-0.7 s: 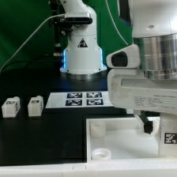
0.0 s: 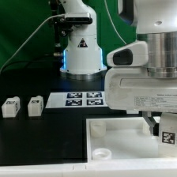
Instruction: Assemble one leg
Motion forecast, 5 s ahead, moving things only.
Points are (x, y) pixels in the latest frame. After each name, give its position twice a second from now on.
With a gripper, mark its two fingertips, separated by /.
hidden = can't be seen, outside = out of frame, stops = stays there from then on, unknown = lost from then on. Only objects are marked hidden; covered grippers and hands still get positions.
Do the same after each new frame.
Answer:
gripper: (157, 136)/outside (160, 135)/(175, 140) (168, 133)/(171, 141) (169, 131)/(172, 143) (165, 127)/outside (155, 132)/outside (161, 133)/outside (165, 132)/outside (172, 132)/(175, 140) (173, 131)/(172, 144) (171, 120)/(174, 136)

